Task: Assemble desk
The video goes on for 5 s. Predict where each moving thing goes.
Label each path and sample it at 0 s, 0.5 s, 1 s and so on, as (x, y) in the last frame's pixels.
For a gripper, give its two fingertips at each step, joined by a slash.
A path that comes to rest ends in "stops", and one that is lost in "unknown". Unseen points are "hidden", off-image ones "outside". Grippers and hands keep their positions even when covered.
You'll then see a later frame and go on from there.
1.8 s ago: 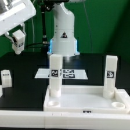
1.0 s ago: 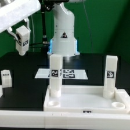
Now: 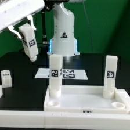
white table leg: (29, 42) (52, 36) (60, 34) (74, 37) (83, 38) (83, 39) (95, 44) (110, 47) (123, 48) (126, 53) (129, 59)
gripper: (23, 39)/(31, 34) (41, 29)/(50, 25) (53, 31)/(62, 26) (74, 28)/(84, 24) (77, 33)/(87, 29) (79, 33)/(91, 31) (81, 34)/(92, 32) (102, 39)/(115, 37) (114, 37)/(127, 35) (120, 44)/outside outside

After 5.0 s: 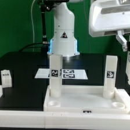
white table leg: (129, 59) (129, 61) (129, 63) (128, 65) (126, 69) (122, 74) (123, 76) (123, 79) (122, 81) (122, 82) (122, 83)
gripper: outside (129, 49)/outside (128, 50)/outside (124, 54)/outside (119, 62)/outside (119, 62)/outside (120, 65)/outside (121, 67)/outside (119, 69)/outside (119, 71)/outside (119, 72)/outside

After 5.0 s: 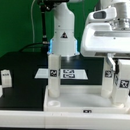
gripper: (119, 72)/outside (117, 72)/outside (111, 72)/outside (113, 58)/outside (114, 54)/outside (103, 60)/outside (103, 59)/(129, 57) (105, 61)/outside (106, 63)/outside (113, 69)/outside (119, 69)/outside

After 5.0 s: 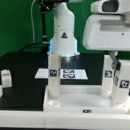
white tabletop with attached legs: (84, 100) (84, 99) (85, 99) (86, 100) (86, 102) (86, 102) stops
gripper: (119, 69)/outside (119, 69)/outside (116, 68)/(128, 70) (117, 68)/(127, 71) (120, 69)/(127, 72) (119, 69)/(128, 73) (115, 68)/outside (113, 69)/outside (112, 71)/outside (113, 72)/outside (118, 72)/outside

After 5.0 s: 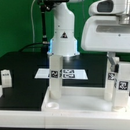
gripper: (118, 72)/outside (117, 72)/outside (116, 72)/(127, 74) (116, 72)/(123, 75) (117, 72)/(123, 75) (113, 71)/outside (112, 72)/outside (112, 72)/outside (112, 73)/outside (119, 73)/outside (117, 73)/outside

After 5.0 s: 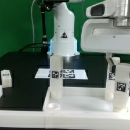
gripper: (117, 73)/outside (116, 73)/(126, 75) (117, 72)/(123, 75) (114, 72)/(126, 77) (110, 72)/outside (110, 73)/outside (110, 74)/outside (117, 74)/(129, 75) (116, 74)/(129, 76) (117, 74)/(125, 77) (118, 74)/(124, 77)

